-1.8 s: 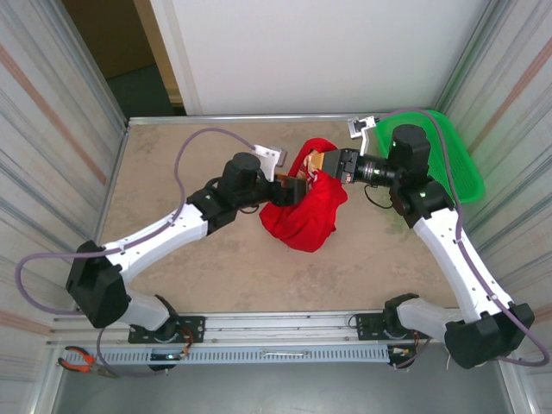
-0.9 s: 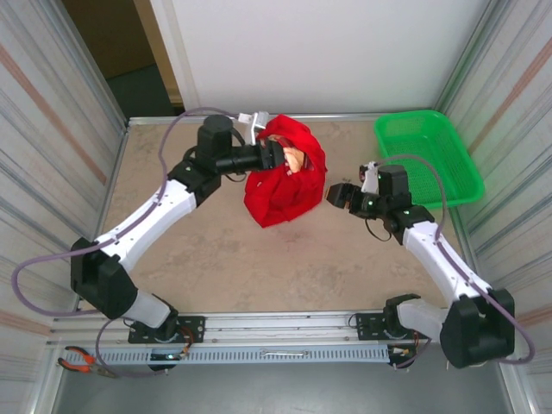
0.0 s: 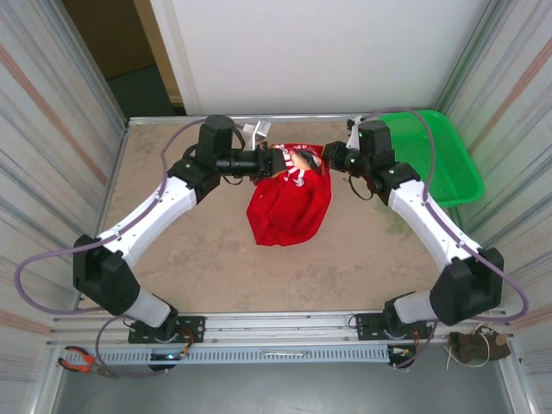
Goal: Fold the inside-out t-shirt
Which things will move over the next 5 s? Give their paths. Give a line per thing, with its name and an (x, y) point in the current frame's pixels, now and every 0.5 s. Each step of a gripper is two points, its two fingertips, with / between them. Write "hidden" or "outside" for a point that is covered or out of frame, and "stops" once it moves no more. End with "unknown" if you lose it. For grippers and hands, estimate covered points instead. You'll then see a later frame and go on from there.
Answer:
red t-shirt with bear print: (290, 197) (302, 208) (288, 199) (303, 200) (322, 203) (320, 202) (322, 198) (301, 201) (278, 212) (277, 212) (265, 225)
robot's left gripper: (295, 166)/(295, 166) (291, 168)/(292, 168) (292, 162)/(293, 161) (272, 153)/(274, 149) (277, 189)/(288, 188) (273, 186)/(290, 189) (300, 179)/(309, 182) (291, 169)/(291, 169) (290, 161)/(290, 161) (282, 158)/(282, 159) (223, 222)/(234, 218)
robot's right gripper: (324, 151)/(325, 151) (333, 174)/(335, 175) (316, 160)/(336, 159) (329, 154)/(330, 154) (334, 157)/(334, 157) (326, 155)/(326, 155) (318, 146)/(318, 146) (338, 162)/(340, 163) (330, 171)/(345, 171) (296, 193)/(306, 194) (304, 216)/(319, 219)

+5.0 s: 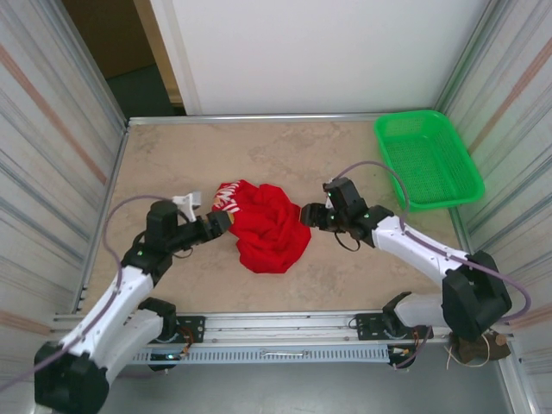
red t-shirt with bear print: (265, 225) (266, 225) (268, 224) (279, 224) (281, 224) (283, 226) (285, 214) (286, 211) (287, 208) (291, 214) (293, 219)
robot's left gripper: (222, 223)/(233, 218) (232, 197)/(251, 193) (233, 231)/(250, 224) (229, 211)/(247, 208) (271, 207)/(284, 211) (287, 206)/(287, 206) (283, 153)/(283, 154) (287, 148)/(287, 148) (280, 146)/(280, 146) (271, 134)/(276, 131) (283, 175)/(298, 184)
robot's right gripper: (303, 216)/(319, 218) (275, 205)/(291, 205) (293, 200)/(294, 200) (297, 193)/(297, 193) (296, 192)/(296, 192) (297, 192)/(298, 192) (323, 177)/(331, 182) (309, 166)/(321, 163) (306, 155)/(306, 155) (325, 147)/(325, 146) (323, 143)/(323, 143)

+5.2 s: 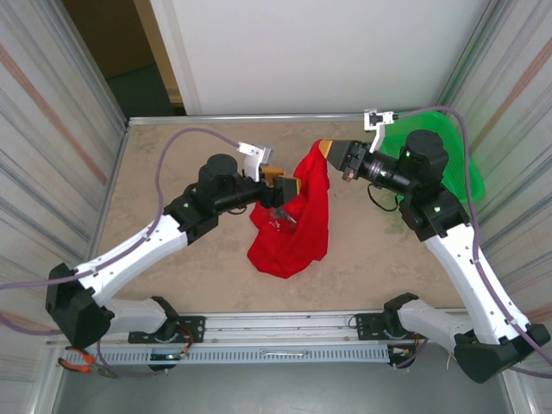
red t-shirt with bear print: (293, 219) (296, 220) (298, 221) (294, 220) (294, 218) (295, 217) (297, 218) (299, 216) (300, 213) stops
robot's left gripper: (284, 174)/(300, 183) (293, 175)/(311, 182) (310, 175)/(310, 176) (309, 165)/(309, 165) (310, 159)/(310, 159) (310, 158)/(310, 158) (311, 157)/(311, 156) (286, 165)/(295, 160) (297, 168)/(316, 176) (309, 166)/(328, 174) (317, 169)/(317, 169)
robot's right gripper: (323, 143)/(323, 143) (322, 148)/(322, 148) (343, 152)/(343, 152) (341, 172)/(354, 175) (317, 178)/(325, 177) (321, 165)/(326, 166) (324, 162)/(324, 162) (332, 130)/(332, 130) (325, 128)/(325, 128) (324, 130)/(324, 130) (345, 126)/(345, 126)

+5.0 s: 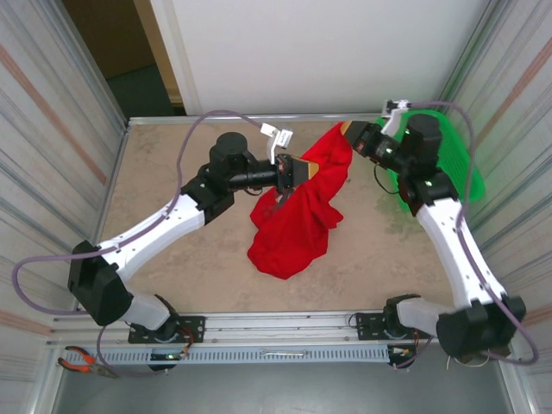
red t-shirt with bear print: (301, 210) (296, 223) (295, 211) (294, 199) (294, 203) (295, 219) (297, 207) (303, 172) (310, 136) (318, 138) (306, 135)
robot's left gripper: (317, 169)/(318, 169) (311, 168)/(311, 168) (306, 168)/(306, 168) (277, 115)/(277, 116) (263, 202)/(273, 200) (250, 199)/(264, 196) (242, 199)/(257, 196) (233, 190)/(250, 187) (279, 200)/(303, 212) (324, 171)/(348, 181) (216, 122)/(218, 123)
robot's right gripper: (344, 126)/(344, 126) (348, 151)/(360, 157) (315, 173)/(320, 176) (337, 105)/(337, 105) (318, 225)/(318, 225) (330, 222)/(350, 228) (319, 222)/(319, 222) (357, 15)/(357, 15) (321, 28)/(321, 28) (321, 30)/(321, 30) (422, 14)/(422, 14)

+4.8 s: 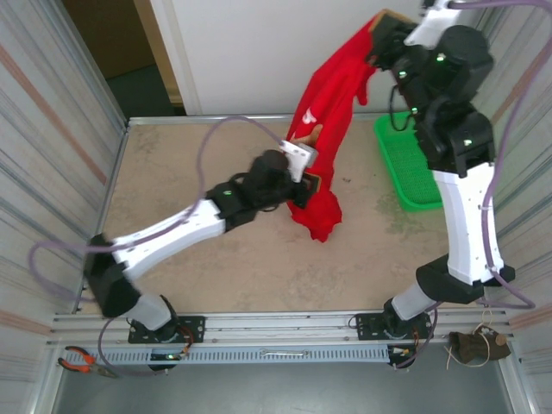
red t-shirt with bear print: (327, 129) (298, 151) (352, 188) (339, 181) (316, 172) (292, 206) (278, 227) (280, 229) (282, 229) stops
robot's left gripper: (317, 178)/(318, 178) (189, 112)/(190, 112) (231, 159)/(244, 159) (287, 221)/(305, 231) (302, 197)/(303, 197) (278, 158)/(279, 159) (290, 194)/(309, 202) (260, 208)/(281, 215) (260, 215)/(279, 220) (275, 205)/(276, 205) (253, 187)/(269, 189)
robot's right gripper: (385, 15)/(385, 15) (423, 15)/(423, 15) (341, 67)/(341, 67) (331, 70)/(331, 70) (339, 57)/(340, 57) (354, 111)/(354, 111) (347, 166)/(367, 179) (307, 215)/(328, 220) (308, 222)/(308, 222) (326, 201)/(326, 201) (335, 190)/(335, 190)

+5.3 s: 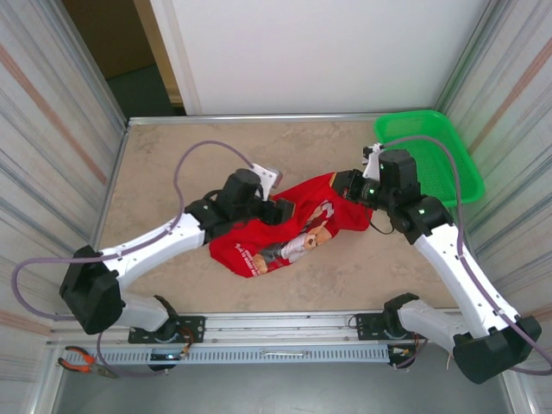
robot's left gripper: (272, 197)/(291, 206) (282, 192)/(300, 201) (300, 194)/(301, 195) (298, 195)/(298, 195) (298, 193)/(298, 193) (299, 194)/(299, 195) (276, 176)/(284, 178) (294, 190)/(308, 200) (298, 188)/(302, 190) (304, 188)/(304, 188) (298, 186)/(298, 186)
robot's right gripper: (332, 180)/(333, 180) (329, 184)/(329, 184) (340, 170)/(343, 172) (333, 175)/(350, 185) (304, 196)/(316, 197) (301, 186)/(301, 186) (319, 161)/(319, 161) (317, 159)/(318, 159) (317, 159)/(317, 159) (320, 146)/(332, 156) (317, 174)/(334, 181)

